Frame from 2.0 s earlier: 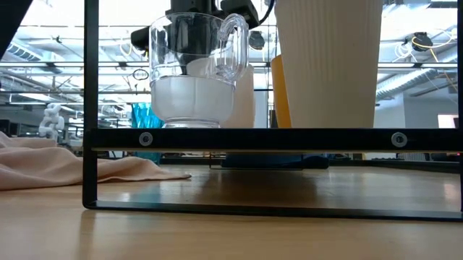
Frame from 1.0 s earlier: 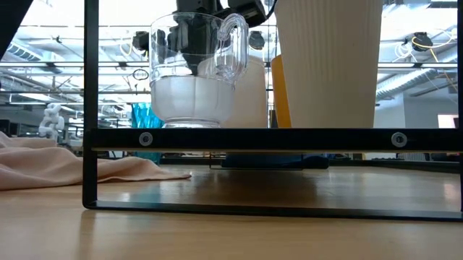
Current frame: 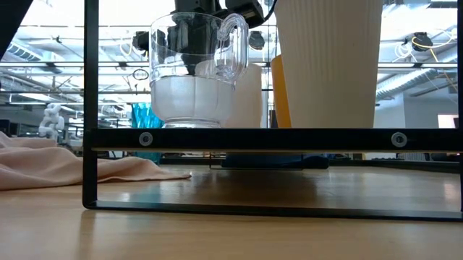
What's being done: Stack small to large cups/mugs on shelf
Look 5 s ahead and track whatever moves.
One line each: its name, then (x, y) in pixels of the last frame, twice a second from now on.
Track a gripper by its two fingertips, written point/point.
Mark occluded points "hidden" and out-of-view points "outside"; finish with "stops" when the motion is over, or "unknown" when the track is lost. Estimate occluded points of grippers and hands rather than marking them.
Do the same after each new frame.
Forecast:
robot's left gripper: (200, 87)/(203, 86) (202, 86)/(206, 85) (195, 88)/(211, 83) (193, 81)/(211, 75) (194, 67)/(212, 58) (222, 19)/(235, 1) outside outside outside outside outside

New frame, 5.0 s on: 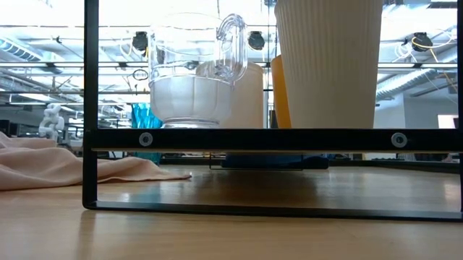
robot's right gripper: outside outside outside/(251, 3) outside outside outside outside outside outside outside outside

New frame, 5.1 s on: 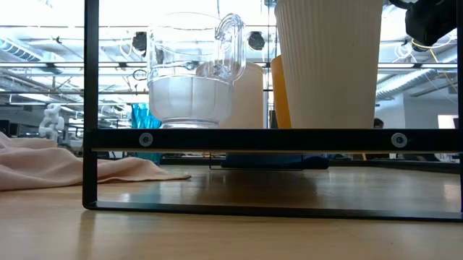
dark gray mug: hidden hidden (459, 88) (457, 70) (446, 33) hidden hidden hidden hidden hidden hidden

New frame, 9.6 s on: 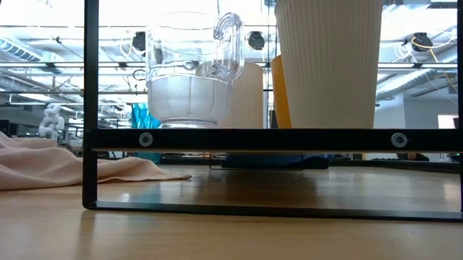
dark gray mug: hidden hidden hidden (221, 7) (232, 24) (230, 42) hidden hidden hidden hidden (240, 100)
robot's left gripper: outside outside outside outside outside (207, 19)/(210, 14) (196, 53)/(198, 48) (201, 60)/(202, 56) (213, 79)/(214, 75) (217, 90)/(219, 85) (215, 104)/(216, 100)

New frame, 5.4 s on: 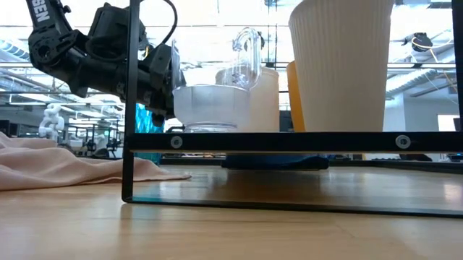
robot's left gripper: (211, 114)/(213, 110) (218, 106)/(220, 101) (225, 106)/(227, 103) (218, 105)/(220, 101) (220, 99)/(222, 95) (220, 102)/(222, 91) (219, 105)/(223, 91) (217, 108)/(222, 96) (211, 106)/(215, 94) (199, 108)/(202, 97) (198, 103)/(198, 102)

